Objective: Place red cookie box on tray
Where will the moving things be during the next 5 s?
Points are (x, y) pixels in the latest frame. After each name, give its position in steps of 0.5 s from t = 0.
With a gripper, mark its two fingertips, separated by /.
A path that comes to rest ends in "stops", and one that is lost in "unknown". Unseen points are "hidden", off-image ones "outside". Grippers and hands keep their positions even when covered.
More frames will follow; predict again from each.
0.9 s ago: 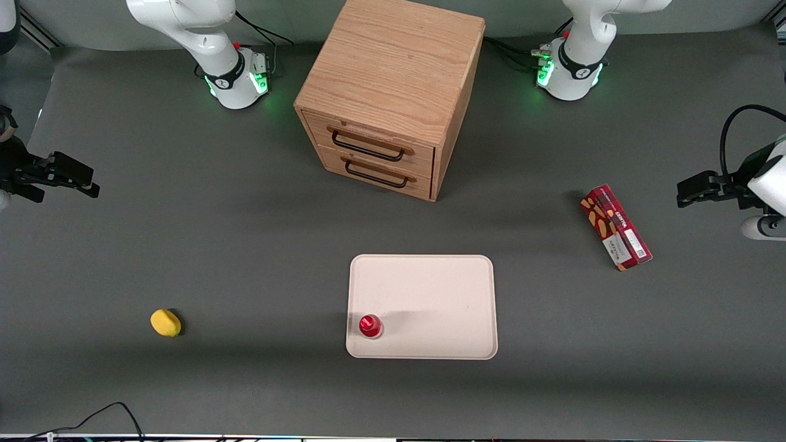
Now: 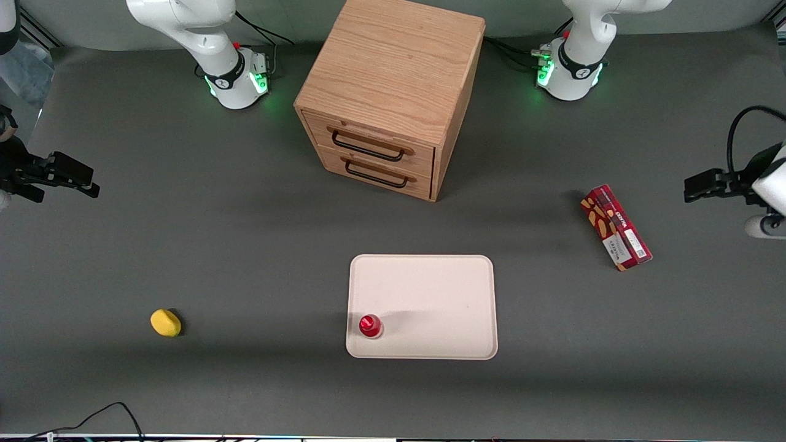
red cookie box: (617, 227) (617, 227) (617, 227) (617, 227) (617, 226) (618, 226) (630, 214) (622, 196) (524, 208) (461, 252) (466, 278)
gripper: (688, 198)/(745, 199) (661, 227)/(705, 223) (626, 232)/(661, 222) (611, 233)/(642, 222) (614, 237)/(636, 227) (616, 235)/(625, 231) (630, 223)/(639, 219) (623, 207)/(634, 204) (520, 221)/(532, 218) (458, 262)/(469, 260) (461, 301)/(471, 299)

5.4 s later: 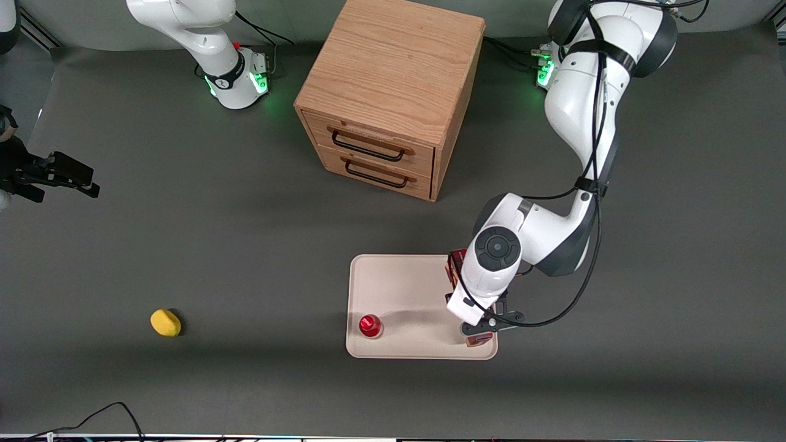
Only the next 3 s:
gripper: (467, 306)/(476, 304) (470, 304)/(479, 302) (466, 307)/(489, 302) (470, 305)/(505, 296) (500, 281)/(540, 271) (583, 232)/(634, 225) (689, 173)/(746, 172)

